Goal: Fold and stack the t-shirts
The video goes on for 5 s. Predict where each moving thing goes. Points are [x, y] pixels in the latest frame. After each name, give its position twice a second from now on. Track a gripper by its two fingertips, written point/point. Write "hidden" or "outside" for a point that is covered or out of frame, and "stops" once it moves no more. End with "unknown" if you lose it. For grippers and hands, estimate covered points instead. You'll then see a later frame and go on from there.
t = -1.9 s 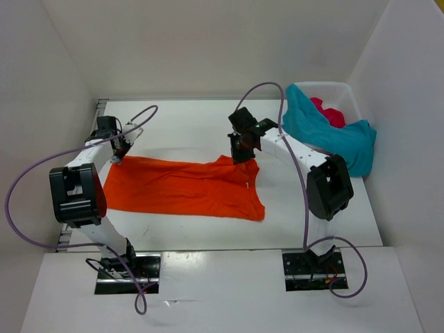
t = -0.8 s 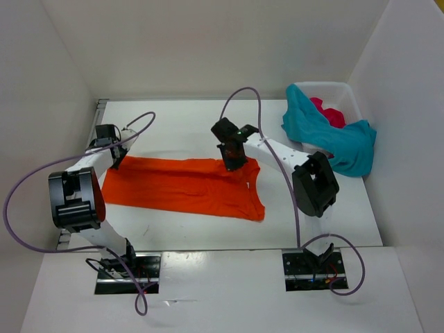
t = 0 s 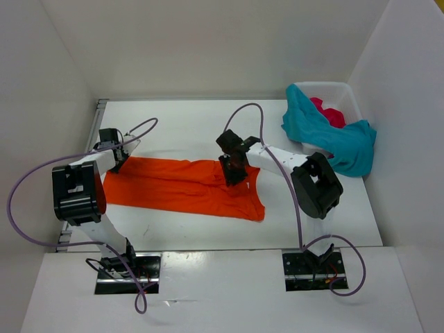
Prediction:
robot's left gripper: [110, 167]/[111, 168] [96, 154]/[109, 161] [173, 129]/[181, 143] [212, 177]/[215, 192] [210, 174]/[215, 188] [213, 186]/[216, 197] [215, 190]/[215, 190] [210, 194]/[210, 194] [203, 195]/[205, 202] [189, 165]/[195, 179] [113, 149]/[130, 157]
robot's right gripper: [228, 185]/[232, 184] [225, 195]/[230, 194] [253, 179]/[257, 181] [241, 184]/[247, 187] [233, 195]/[241, 197] [235, 197]/[237, 198] [240, 194]/[240, 194] [236, 201]/[236, 201] [233, 212]/[241, 214] [246, 182]/[251, 185] [244, 159]/[251, 162]

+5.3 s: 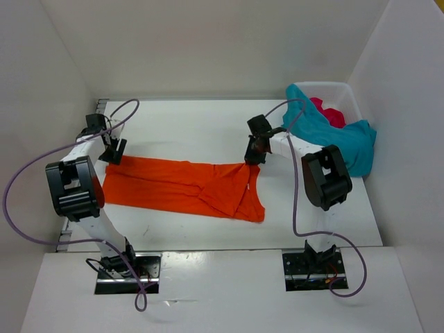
orange t-shirt: [185, 187] [186, 185] [187, 184] [187, 184] [184, 178] [179, 168] [174, 158] [173, 157] [173, 157] [175, 155] [180, 149]
robot's left gripper: [97, 158]/[115, 163] [105, 159]/[115, 161] [101, 157]/[116, 160] [103, 157]/[120, 161] [109, 159]/[112, 160] [90, 172]/[101, 173] [90, 175]/[107, 176] [90, 173]/[107, 175] [92, 175]/[109, 176] [92, 178]/[109, 180] [107, 174]/[123, 178]
robot's right gripper: [248, 163]/[248, 163] [257, 163]/[257, 163] [258, 154]/[265, 157] [258, 194]/[271, 201] [258, 216]/[258, 216] [251, 153]/[251, 153] [240, 111]/[253, 114] [243, 148]/[257, 150] [234, 134]/[246, 138] [239, 133]/[239, 133] [240, 104]/[257, 110]

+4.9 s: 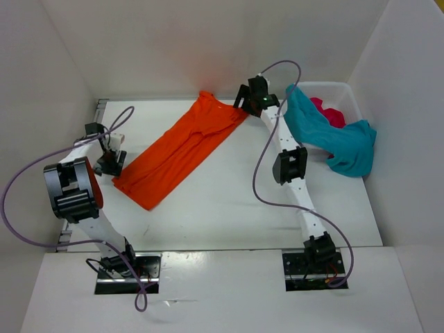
orange t-shirt: [180, 149] [180, 149] [180, 149] [180, 149] [180, 149] [183, 151] [198, 163] [209, 171] stops
robot's left gripper: [102, 175]/[119, 178] [103, 174]/[119, 176] [84, 177]/[102, 174] [86, 176]/[104, 172] [86, 176]/[103, 173] [93, 171]/[110, 172] [119, 163]/[133, 171] [138, 143]/[146, 159] [172, 187]/[166, 202] [193, 217]/[181, 228] [196, 230]/[183, 236]
robot's right gripper: [235, 108]/[250, 113] [215, 105]/[238, 107] [142, 196]/[162, 188] [149, 204]/[161, 200] [155, 208]/[155, 208] [162, 208]/[162, 208] [224, 222]/[224, 222] [238, 227]/[252, 228] [232, 221]/[248, 224] [229, 225]/[243, 227] [231, 224]/[244, 225]

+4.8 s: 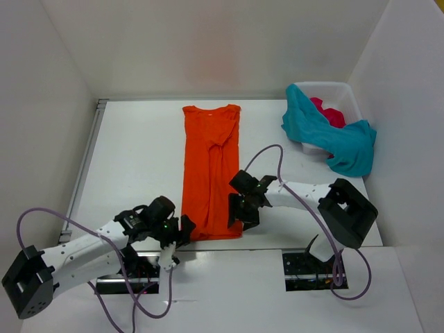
orange t-shirt: [212, 173] [212, 173] [212, 173] [212, 172] [212, 167] [211, 156] [211, 149] stops
robot's left gripper: [196, 227]/[182, 234] [193, 234]/[180, 239] [195, 234]/[188, 236] [193, 235]/[193, 235] [198, 209]/[198, 209] [192, 165]/[192, 165] [191, 152]/[191, 152] [192, 144]/[192, 149] [168, 124]/[173, 143] [152, 137]/[160, 157] [158, 149]/[163, 169]
robot's right gripper: [229, 227]/[243, 229] [231, 225]/[244, 226] [231, 227]/[244, 228] [238, 232]/[238, 232] [236, 211]/[236, 211] [236, 167]/[236, 167] [239, 148]/[239, 148] [235, 145]/[246, 147] [232, 144]/[232, 144] [210, 162]/[210, 162] [216, 136]/[216, 136]

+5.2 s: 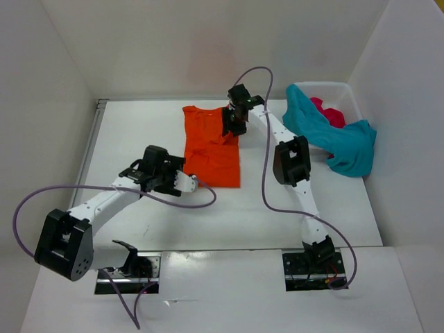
orange t-shirt: [212, 147] [212, 147] [212, 147] [211, 148] [210, 148] [210, 165] [211, 174] [213, 176] [215, 170] [215, 164] [214, 161]
robot's left gripper: [174, 161]/[171, 182] [188, 171]/[180, 190] [190, 177]/[187, 186] [189, 182]/[189, 182] [188, 184]/[188, 184] [184, 199]/[184, 199] [180, 200]/[180, 200] [186, 166]/[186, 166] [190, 148]/[190, 148] [190, 141]/[191, 143] [176, 125]/[188, 138]
robot's right gripper: [223, 136]/[232, 137] [237, 171]/[252, 172] [231, 182]/[245, 185] [231, 185]/[240, 187] [234, 187]/[234, 187] [236, 201]/[236, 201] [237, 211]/[237, 211] [241, 173]/[241, 173] [241, 154]/[241, 154] [238, 143]/[242, 144] [238, 138]/[238, 138]

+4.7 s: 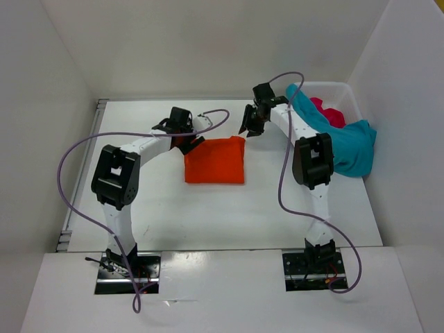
orange t-shirt: [214, 161] [214, 161] [215, 160] [216, 160] [216, 159] [210, 157] [160, 142] [128, 129] [120, 125] stops
robot's left gripper: [179, 134]/[189, 147] [187, 133]/[197, 147] [182, 139]/[194, 150] [182, 153]/[197, 162] [188, 161]/[198, 165] [188, 160]/[188, 160] [133, 137]/[133, 137] [98, 113]/[98, 113] [85, 123]/[105, 124] [85, 109]/[106, 112] [108, 120]/[124, 125]
robot's right gripper: [239, 134]/[246, 136] [232, 144]/[232, 144] [238, 143]/[238, 143] [242, 127]/[250, 129] [250, 133]/[259, 136] [258, 129]/[267, 132] [262, 125]/[271, 128] [259, 125]/[268, 128] [250, 128]/[260, 130] [246, 135]/[256, 137] [246, 139]/[256, 141]

